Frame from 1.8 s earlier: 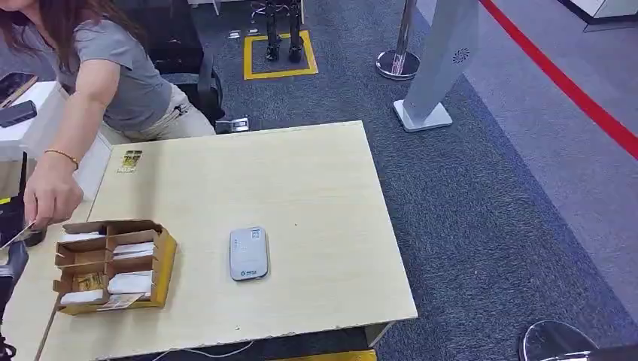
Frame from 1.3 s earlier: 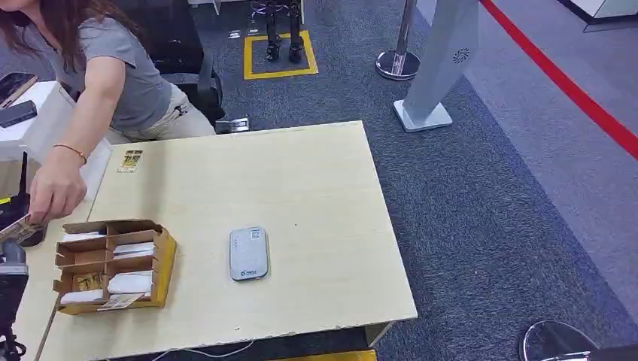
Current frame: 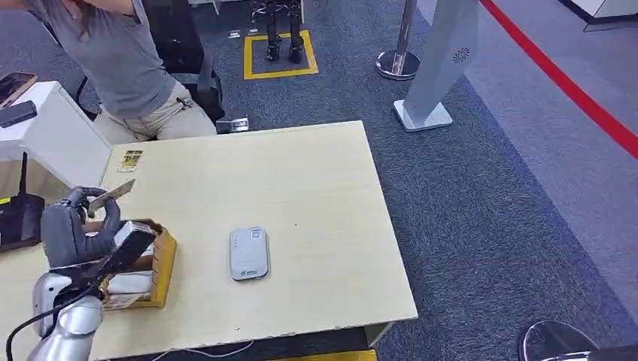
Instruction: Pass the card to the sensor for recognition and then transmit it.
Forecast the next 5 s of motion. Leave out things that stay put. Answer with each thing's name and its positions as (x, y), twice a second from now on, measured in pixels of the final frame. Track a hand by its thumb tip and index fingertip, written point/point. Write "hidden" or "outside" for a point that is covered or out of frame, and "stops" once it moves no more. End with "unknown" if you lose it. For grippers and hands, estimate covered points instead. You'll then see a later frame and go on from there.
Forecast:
yellow printed card: (112, 195) (155, 200) (199, 204) (227, 215) (245, 225) (249, 228) (229, 215) (174, 181) (120, 155) (105, 149) (144, 152)
left robot hand: (109, 200)/(103, 192) (158, 205)/(154, 197) (207, 210)/(206, 202) (229, 220)/(229, 210) (242, 228)/(243, 218) (246, 232)/(248, 220) (225, 220)/(226, 207) (171, 188)/(170, 175) (117, 167)/(114, 154) (86, 170)/(77, 149) (93, 181)/(69, 141)
human hand on the right: (77, 14)/(66, 2) (82, 20)/(71, 12) (87, 27)/(77, 23) (68, 54)/(58, 52) (50, 74)/(40, 73) (51, 73)/(41, 76) (63, 73)/(54, 77) (80, 73)/(74, 78) (89, 99)/(92, 108) (105, 138)/(115, 150) (145, 140)/(153, 145)
human hand on the left: outside outside (44, 16)/(56, 20) outside outside (21, 68)/(6, 74) (24, 68)/(13, 75) (26, 67)/(17, 72) (29, 56)/(18, 61) (35, 34)/(19, 39) (42, 17)/(28, 17)

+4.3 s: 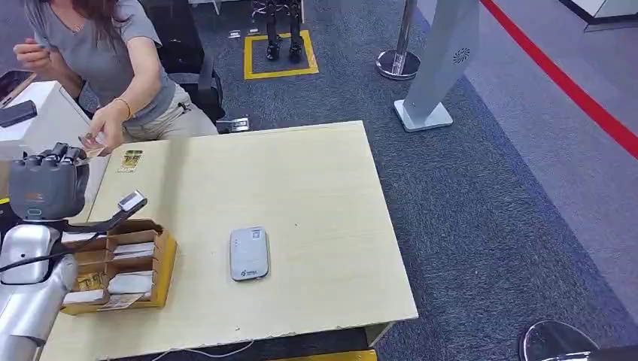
yellow printed card: (90, 149) (128, 151) (167, 153) (175, 154) stops
left robot hand: (84, 166)/(81, 153) (91, 176)/(73, 144) (97, 187)/(64, 136) (127, 208)/(84, 149) (161, 230)/(112, 168) (162, 275)/(131, 211) (145, 299)/(125, 232) (130, 315)/(122, 248) (115, 331)/(120, 263) (107, 343)/(123, 276) (121, 338)/(144, 279)
human hand on the right: (89, 138)/(100, 152) (129, 139)/(138, 147) (168, 140)/(176, 143) (157, 140)/(163, 146) (132, 139)/(139, 152) (152, 142)/(164, 156) (158, 153)/(174, 166) stops
human hand on the left: (32, 41)/(15, 48) (39, 24)/(24, 26) (46, 6)/(34, 4) (31, 19)/(20, 21) (10, 40)/(0, 47) (5, 44)/(11, 75) (8, 44)/(8, 78) (8, 43)/(9, 77) stops

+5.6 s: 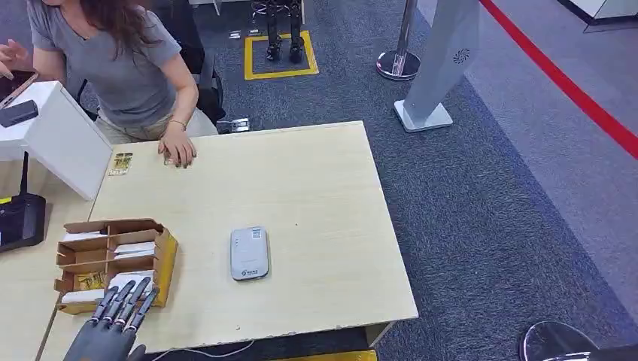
left robot hand: (143, 347)/(155, 292) (143, 342)/(144, 286) (127, 341)/(124, 285) (111, 342)/(105, 286) (112, 344)/(105, 288) (124, 347)/(117, 292) (114, 341)/(105, 288) (120, 336)/(112, 282) (123, 329)/(115, 277) (124, 325)/(116, 274) (127, 317)/(121, 274)
human hand on the right: (159, 153)/(176, 165) (159, 153)/(177, 166) (159, 153)/(177, 166) (159, 153)/(177, 166) (159, 153)/(177, 166) (159, 153)/(177, 166) (159, 153)/(177, 166) (138, 135)/(151, 144) (49, 68)/(40, 61) (29, 79)/(21, 83) (26, 63)/(16, 64)
human hand on the left: (11, 41)/(12, 78) (8, 43)/(7, 78) (14, 45)/(10, 79) (19, 46)/(14, 75) (6, 45)/(0, 56) (5, 45)/(0, 59) (1, 44)/(0, 60) outside outside outside outside

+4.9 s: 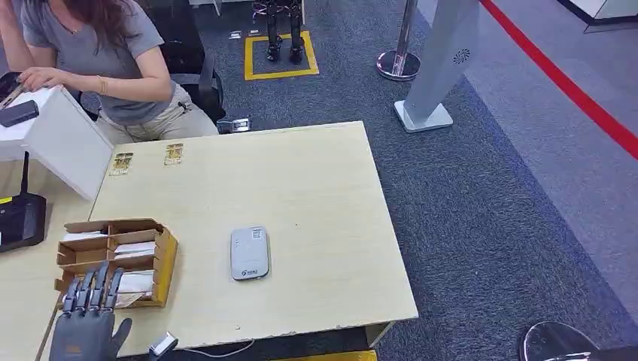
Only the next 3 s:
yellow printed card: (120, 301) (120, 301) (117, 299) (118, 295) (115, 270) (84, 240) (66, 221)
left robot hand: (128, 319)/(120, 269) (126, 308)/(125, 292) (123, 308)/(120, 297) (123, 305)/(120, 294) (118, 282)/(115, 272) (92, 250)/(87, 239) (77, 230)/(71, 219)
human hand on the right: (27, 77)/(18, 80) (22, 8)/(7, 1) (6, 52)/(0, 51) (18, 68)/(9, 79) (68, 64)/(55, 81) (114, 118)/(119, 134) (142, 151)/(157, 167)
human hand on the left: outside (16, 6)/(5, 0) (8, 40)/(0, 43) (10, 55)/(0, 58) outside outside (8, 71)/(0, 74)

